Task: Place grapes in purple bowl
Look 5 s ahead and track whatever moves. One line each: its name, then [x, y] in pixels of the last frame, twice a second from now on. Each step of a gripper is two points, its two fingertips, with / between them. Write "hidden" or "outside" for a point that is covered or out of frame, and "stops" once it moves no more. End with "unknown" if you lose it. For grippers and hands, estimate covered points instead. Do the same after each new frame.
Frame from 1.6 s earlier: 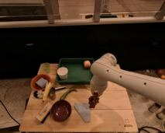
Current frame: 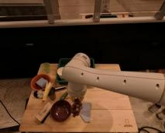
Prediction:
bunch of dark red grapes: [77, 107] [73, 109] [70, 110] [66, 111] [65, 114] [66, 115] [64, 114] [60, 111] [60, 108] [59, 106] [58, 104]
robot's right gripper: [77, 102]/[76, 102] [72, 104]/[70, 105] [66, 106]/[65, 106] [64, 108]/[63, 108] [64, 110]/[63, 111] [64, 112]/[63, 112] [64, 113]/[63, 113] [58, 108]/[56, 109] [58, 104]/[57, 105] [59, 103]/[53, 105] [64, 99]/[45, 107]

